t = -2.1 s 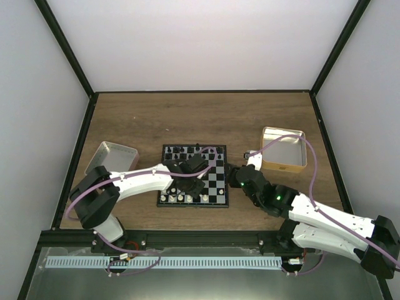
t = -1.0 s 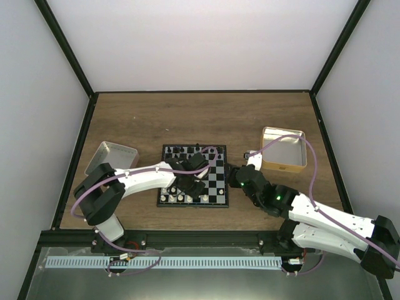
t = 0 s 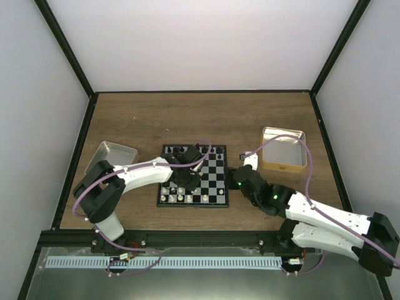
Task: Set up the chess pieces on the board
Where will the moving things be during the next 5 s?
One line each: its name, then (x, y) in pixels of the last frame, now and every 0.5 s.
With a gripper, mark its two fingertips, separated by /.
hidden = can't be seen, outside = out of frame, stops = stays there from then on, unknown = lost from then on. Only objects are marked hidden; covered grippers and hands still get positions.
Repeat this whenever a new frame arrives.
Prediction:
left gripper: (189, 189)/(194, 185) (188, 189)/(193, 185) (187, 191)/(192, 187) (187, 191)/(192, 188) (188, 191)/(192, 187) (192, 191)/(196, 187) (197, 192)/(201, 188) (200, 192)/(204, 188) (200, 192)/(204, 188) (198, 191)/(201, 188) (195, 190)/(199, 187)
right gripper: (225, 181)/(226, 167) (223, 182)/(224, 169) (222, 183)/(223, 170) (222, 183)/(223, 170) (222, 183)/(223, 170) (221, 183)/(223, 170) (221, 184)/(222, 171) (221, 184)/(222, 171) (221, 184)/(222, 171) (216, 190)/(217, 178) (211, 197)/(211, 185)

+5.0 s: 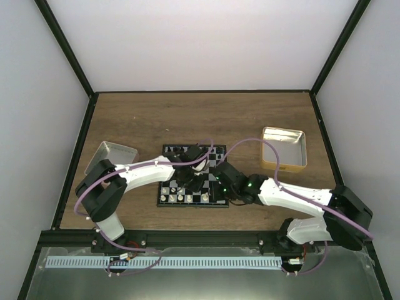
left gripper: (195, 190)/(199, 187) (196, 190)/(199, 187) (196, 190)/(199, 187) (196, 189)/(199, 186) (195, 188)/(198, 185) (197, 187)/(199, 185) (199, 187)/(201, 184) (201, 187)/(202, 185) (204, 188)/(207, 186) stops
right gripper: (211, 197)/(211, 186) (210, 198)/(210, 187) (209, 199)/(209, 187) (207, 197)/(207, 187) (205, 196)/(205, 186) (204, 194)/(204, 184) (204, 192)/(203, 182) (213, 189)/(213, 178) (223, 191)/(223, 180) (226, 192)/(227, 181) (227, 192)/(227, 181)

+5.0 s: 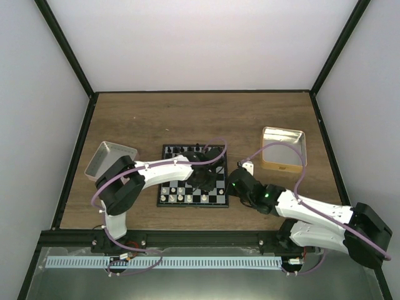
left gripper: (205, 189)/(208, 187) (205, 186)/(207, 184) (203, 179)/(204, 176) (206, 156)/(206, 153) (208, 153)/(208, 149) (208, 153)/(208, 149) (208, 154)/(208, 148) (187, 156)/(187, 149) (173, 157)/(173, 148) stops
right gripper: (227, 192)/(227, 181) (225, 190)/(225, 179) (220, 186)/(218, 175) (209, 174)/(205, 163) (209, 165)/(207, 154) (208, 161)/(207, 154) (208, 158)/(207, 154) (209, 175)/(209, 172) (207, 189)/(207, 186) (209, 192)/(210, 189) (209, 192)/(210, 188)

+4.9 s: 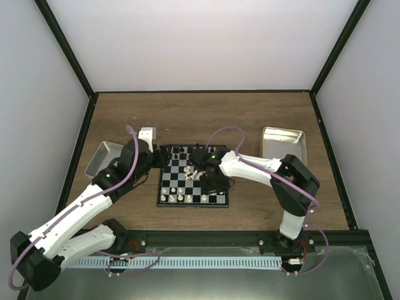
white chess knight: (199, 175) (199, 175) hidden hidden hidden hidden hidden (185, 150) (185, 150) (186, 161) hidden
left gripper: (171, 157)/(171, 149) (172, 158)/(172, 149) (168, 160)/(169, 150) (168, 161)/(168, 152) (169, 162)/(169, 153) (172, 164)/(172, 155) (182, 169)/(182, 161) (187, 161)/(186, 154) (186, 155)/(183, 151) (186, 165)/(185, 161) (203, 189)/(205, 187)
right gripper: (209, 193)/(211, 189) (207, 191)/(209, 186) (197, 180)/(198, 174) (195, 177)/(198, 172) (197, 177)/(199, 173) (196, 174)/(198, 171) (189, 157)/(190, 154) (184, 149)/(186, 146) (188, 150)/(190, 145) (216, 152)/(218, 143) (245, 159)/(249, 148)

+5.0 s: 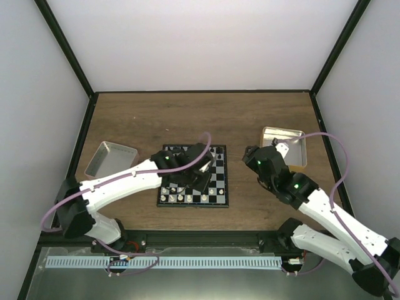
left gripper: (202, 189)/(204, 186) (212, 196)/(215, 194) (216, 201)/(218, 198) (215, 201)/(218, 199) (213, 201)/(216, 198) (210, 200)/(213, 197) (210, 200)/(213, 197) (206, 197)/(212, 194) (195, 185)/(200, 182) (183, 173)/(189, 171) (184, 175)/(189, 173)
right gripper: (244, 159)/(248, 148) (253, 163)/(258, 152) (256, 165)/(261, 154) (256, 169)/(261, 157) (258, 171)/(263, 159) (261, 171)/(266, 160) (262, 172)/(267, 161) (260, 172)/(265, 161) (252, 172)/(256, 161) (244, 172)/(247, 161) (241, 172)/(245, 160)

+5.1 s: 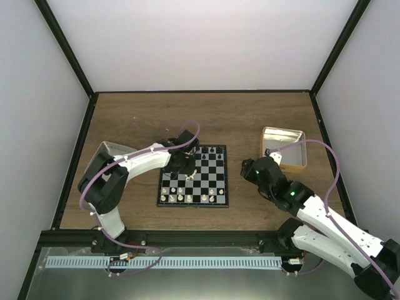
white chess pawn: (187, 177) (187, 177) (183, 178) hidden hidden hidden (205, 191) stops
left gripper: (184, 176)/(189, 174) (185, 175)/(188, 174) (182, 175)/(185, 174) (197, 185)/(200, 183) (204, 190)/(207, 189) (203, 191)/(207, 189) (192, 174)/(197, 172) (178, 169)/(184, 167) (173, 166)/(179, 165) (174, 168)/(180, 166) (172, 171)/(177, 169)

